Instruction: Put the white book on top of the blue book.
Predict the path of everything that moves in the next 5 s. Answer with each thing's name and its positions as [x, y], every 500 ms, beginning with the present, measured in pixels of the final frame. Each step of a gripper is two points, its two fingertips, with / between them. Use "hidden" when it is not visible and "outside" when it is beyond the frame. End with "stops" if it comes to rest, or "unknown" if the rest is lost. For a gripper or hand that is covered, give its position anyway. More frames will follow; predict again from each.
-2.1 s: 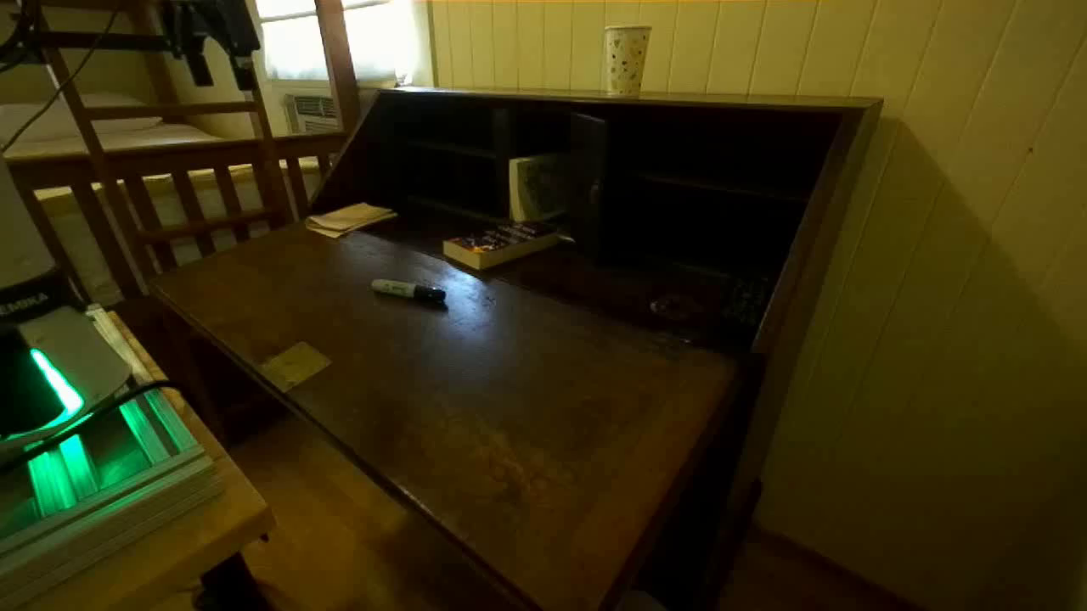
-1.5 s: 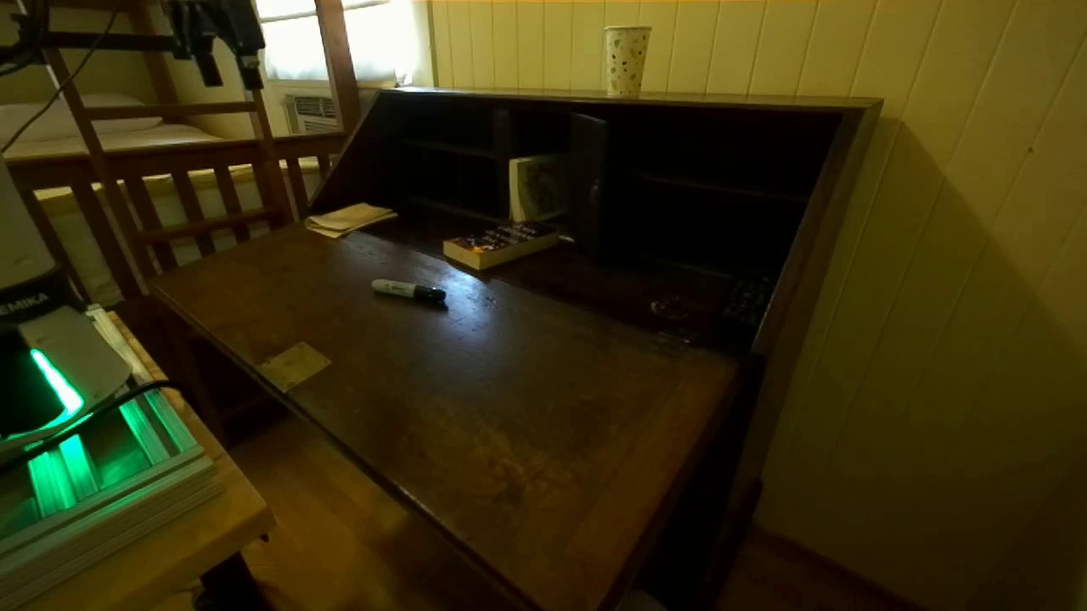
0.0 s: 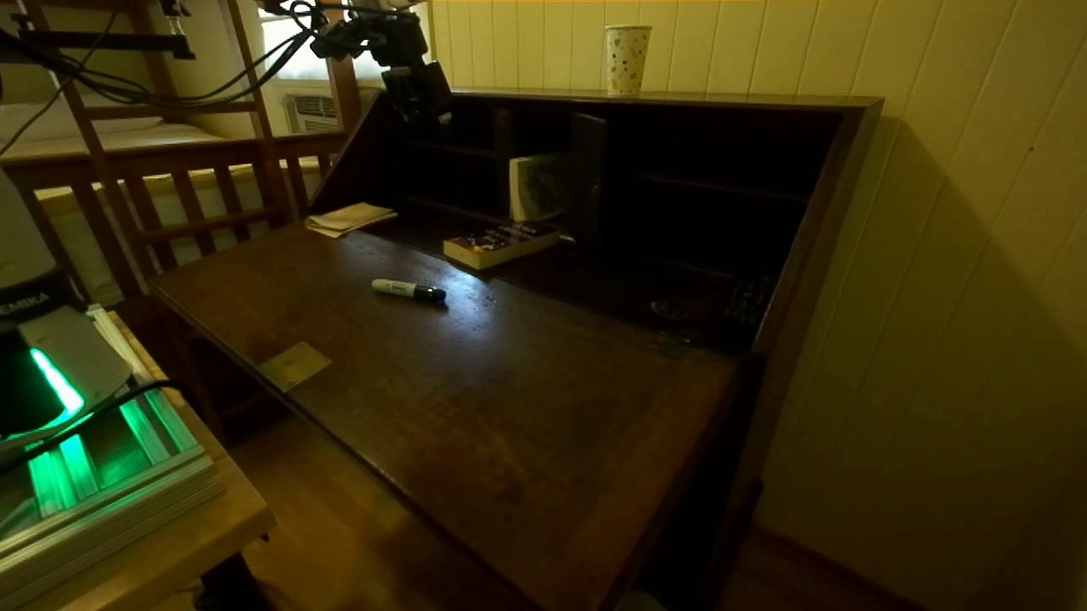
gripper: [450, 138]/[424, 136] [455, 136]/[430, 133] [476, 148]/[450, 141] [502, 155]/[476, 146] [521, 159]/[494, 151] [522, 165]/[495, 158] [526, 172]/[499, 164] [522, 174]/[502, 168] [520, 175]/[505, 170] stops

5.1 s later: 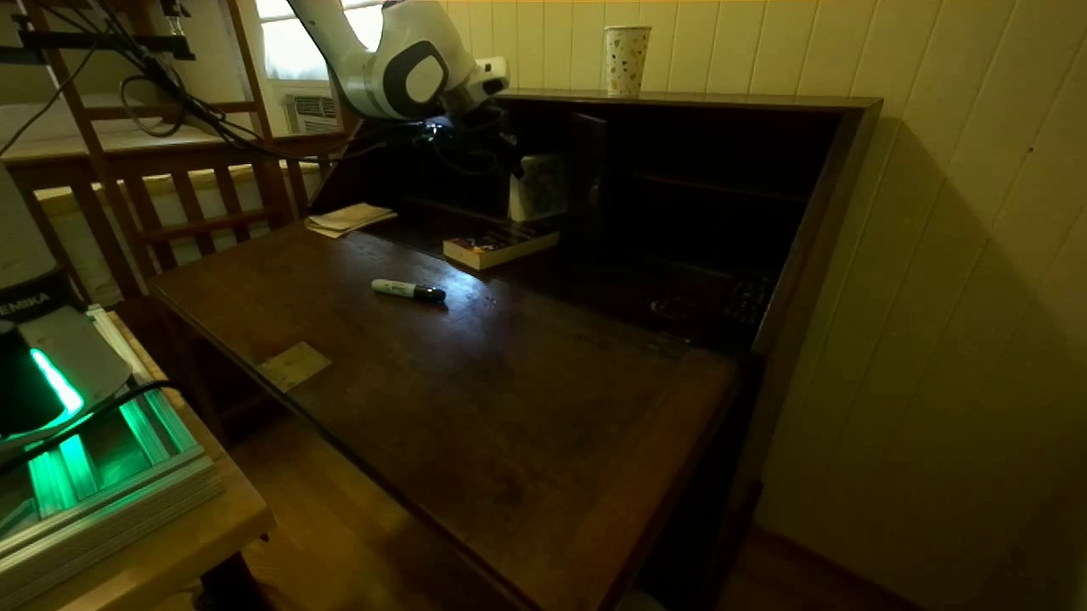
white paperback book: [540, 187] [537, 182] [534, 178] [529, 174] [517, 181] [506, 195] [504, 203] [503, 209] [499, 214] stops
gripper: [519, 173]/[512, 171] [521, 165]/[514, 163] [515, 159]/[507, 159] [509, 147]/[500, 150] [494, 148]/[485, 154] [478, 159]/[469, 166] [474, 169]/[465, 177] [464, 180]/[456, 187] [458, 188]/[450, 195] [455, 192]/[448, 199] [453, 201]/[445, 208]

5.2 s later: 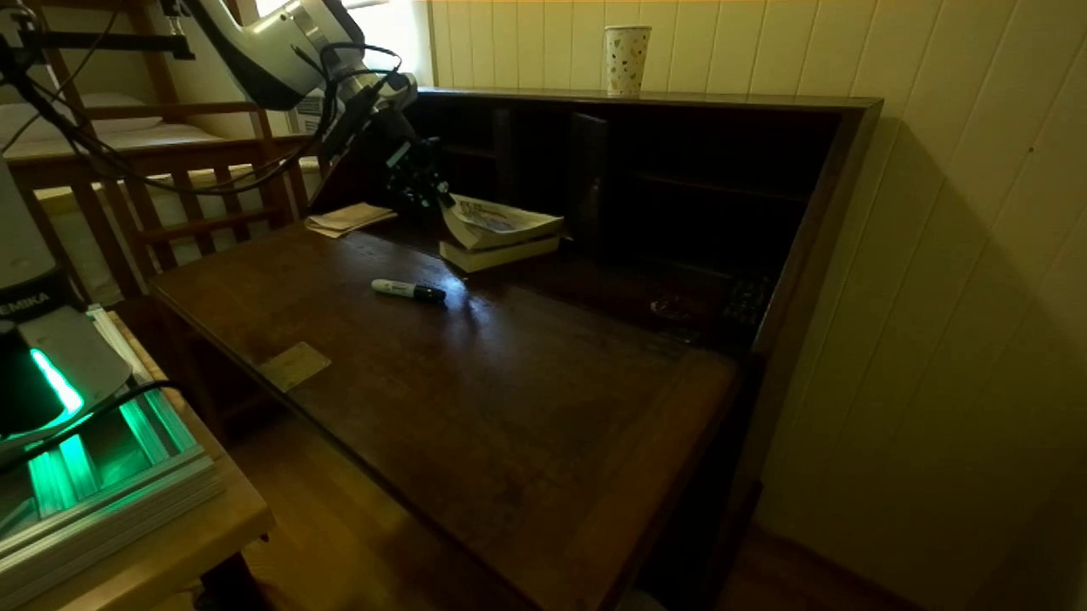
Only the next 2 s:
gripper: [452, 205]/[445, 212] [450, 210]/[442, 218] [438, 211]/[415, 229] [426, 187]/[398, 200] [418, 173]/[390, 177]

